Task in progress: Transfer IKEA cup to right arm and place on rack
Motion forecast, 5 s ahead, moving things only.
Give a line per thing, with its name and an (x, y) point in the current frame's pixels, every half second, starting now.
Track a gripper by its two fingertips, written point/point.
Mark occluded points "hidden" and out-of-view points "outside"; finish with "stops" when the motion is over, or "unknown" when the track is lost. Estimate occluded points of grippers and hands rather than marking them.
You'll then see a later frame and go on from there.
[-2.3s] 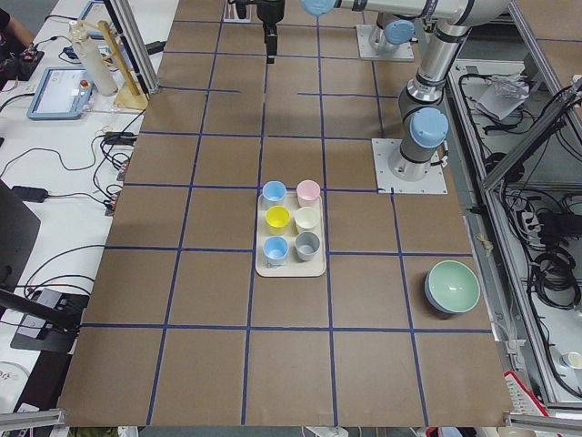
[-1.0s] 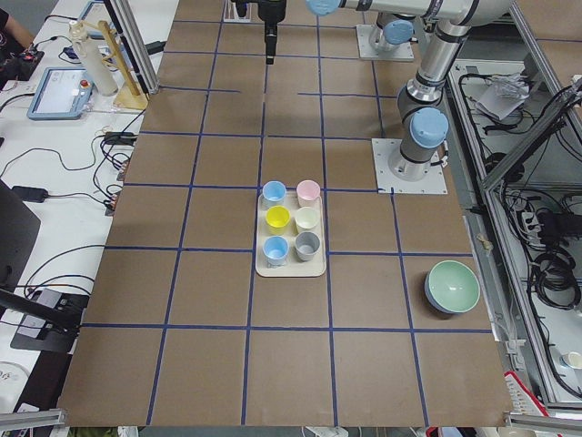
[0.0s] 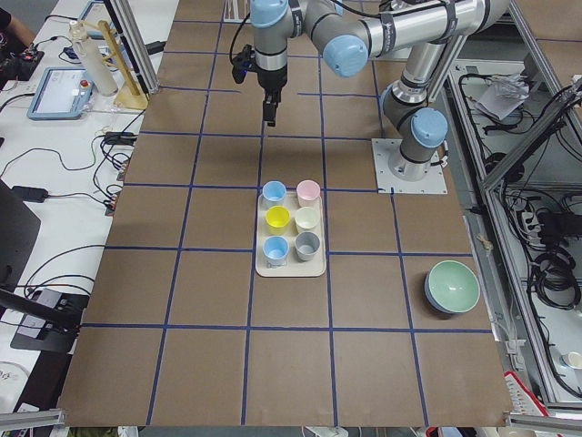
grey cup: (307, 246) (307, 246) (307, 246) (307, 246) (307, 245) (308, 242) (309, 239) (310, 237) hidden hidden (266, 33)
robot's left gripper: (274, 136)/(279, 113) (288, 202)/(295, 176) (297, 252)/(302, 225) (301, 268)/(303, 241) (304, 273)/(306, 247) (306, 264)/(307, 257) (307, 258)/(308, 257) (313, 238)/(313, 237) (308, 185)/(308, 184) (277, 121)/(277, 119) (266, 54)/(266, 52)

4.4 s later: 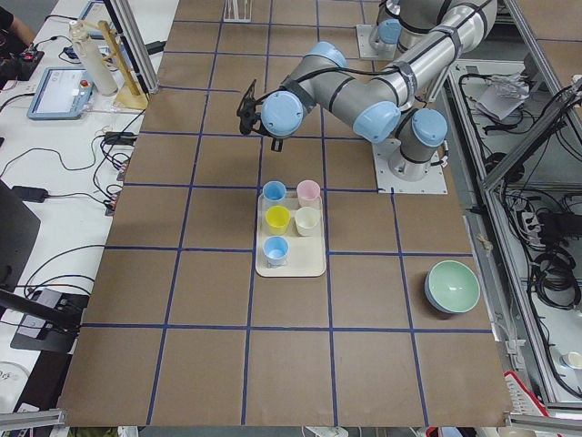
robot's left gripper: (282, 133)/(282, 132) (266, 63)/(266, 62) (271, 27)/(271, 25) (275, 5)/(275, 3) outside outside outside outside outside outside (281, 5)/outside

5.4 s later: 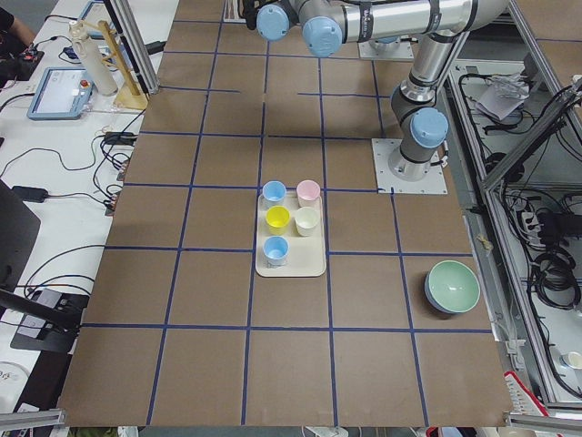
robot's left gripper: (283, 15)/outside (288, 41)/(283, 11) (290, 67)/(285, 43) (276, 73)/(272, 52) (274, 71)/(270, 51) (267, 70)/(263, 51) (265, 70)/(262, 51) (266, 72)/(267, 53) stops

